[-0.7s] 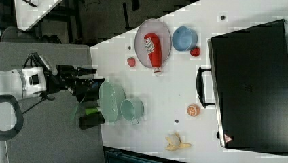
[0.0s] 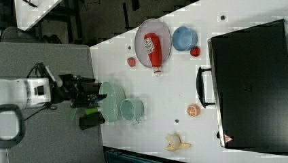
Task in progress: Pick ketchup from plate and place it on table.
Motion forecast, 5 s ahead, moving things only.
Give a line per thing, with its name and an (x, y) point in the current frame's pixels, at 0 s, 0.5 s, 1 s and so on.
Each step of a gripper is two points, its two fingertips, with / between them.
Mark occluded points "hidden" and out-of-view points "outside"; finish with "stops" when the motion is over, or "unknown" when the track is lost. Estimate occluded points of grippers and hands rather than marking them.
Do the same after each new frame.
red ketchup bottle: (153, 51) (153, 51) (153, 51) (153, 51) (153, 50) (152, 46) (141, 49) (128, 52) (126, 63) (136, 76) (160, 86)
black robot gripper: (95, 80)/(107, 95) (118, 74)/(130, 83) (135, 67)/(147, 72) (146, 59)/(158, 62) (152, 53)/(163, 55) (151, 50)/(162, 50) (139, 53)/(151, 53) (126, 57)/(138, 58) (124, 67)/(136, 70) (133, 81)/(144, 85) (153, 87)/(164, 93)

